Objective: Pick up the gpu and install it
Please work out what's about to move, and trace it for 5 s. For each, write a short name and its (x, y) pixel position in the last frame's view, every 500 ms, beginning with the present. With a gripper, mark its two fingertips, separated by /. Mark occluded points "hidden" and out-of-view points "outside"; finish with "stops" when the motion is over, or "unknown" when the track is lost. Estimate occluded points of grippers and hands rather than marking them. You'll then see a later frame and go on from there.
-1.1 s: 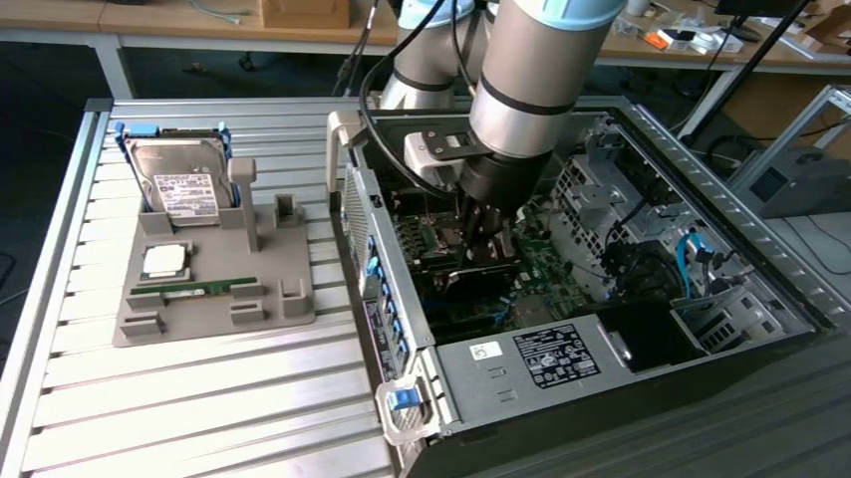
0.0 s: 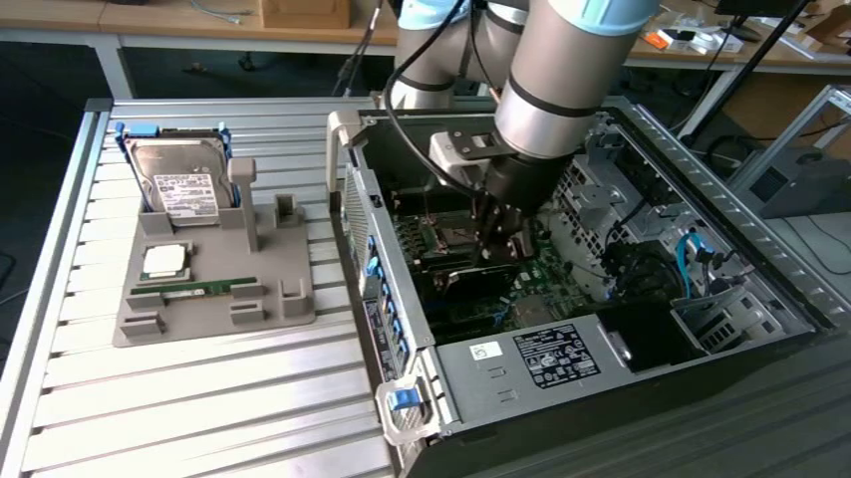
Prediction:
gripper: (482, 261)/(483, 261) (496, 259)/(496, 260) (501, 259)/(501, 259) (501, 259)/(501, 259) (500, 259)/(501, 259) (489, 260)/(489, 260) (473, 260)/(473, 260) (463, 262)/(463, 262) (452, 266)/(452, 266) (446, 268)/(446, 268) (443, 270)/(443, 270)

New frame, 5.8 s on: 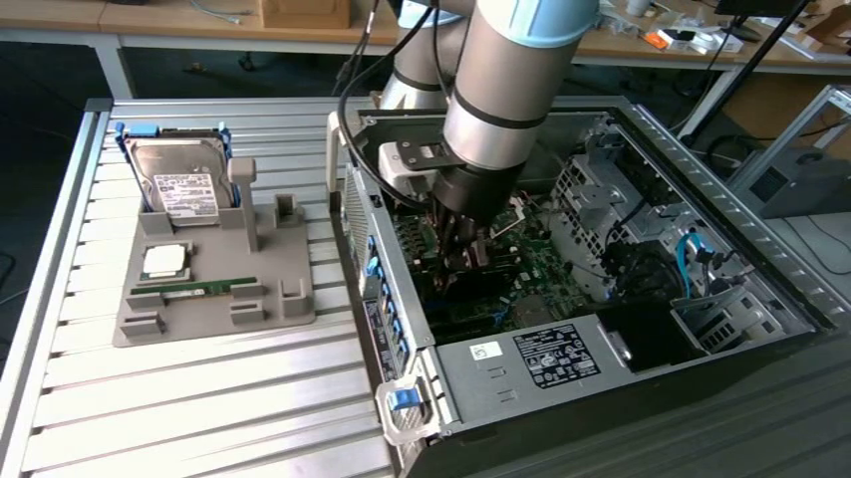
gripper: (441, 271)/(441, 271) (439, 272)/(439, 272) (438, 273)/(438, 273) (438, 273)/(438, 273) (438, 274)/(438, 274) (438, 275)/(438, 275) (439, 271)/(439, 272) (442, 265)/(442, 266) (446, 260)/(446, 260) (456, 258)/(456, 258) (471, 256)/(471, 256)

